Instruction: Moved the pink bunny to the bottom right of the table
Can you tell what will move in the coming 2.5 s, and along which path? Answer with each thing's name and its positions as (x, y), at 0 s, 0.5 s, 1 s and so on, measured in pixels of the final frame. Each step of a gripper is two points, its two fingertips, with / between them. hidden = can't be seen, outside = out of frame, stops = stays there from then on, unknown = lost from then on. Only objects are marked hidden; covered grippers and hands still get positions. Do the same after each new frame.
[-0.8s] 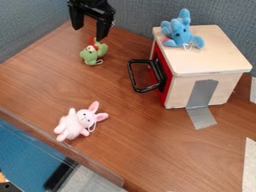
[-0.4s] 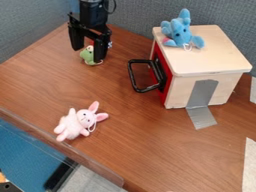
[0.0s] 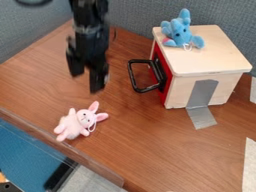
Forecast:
pink plush bunny: (78, 123) (77, 125) (87, 130) (111, 140) (136, 151) (156, 159)
black robot gripper: (76, 75)/(95, 92) (71, 106)/(88, 124) (77, 128)/(94, 147) (101, 136)/(119, 156) (125, 143)/(144, 165) (144, 149)/(164, 173)

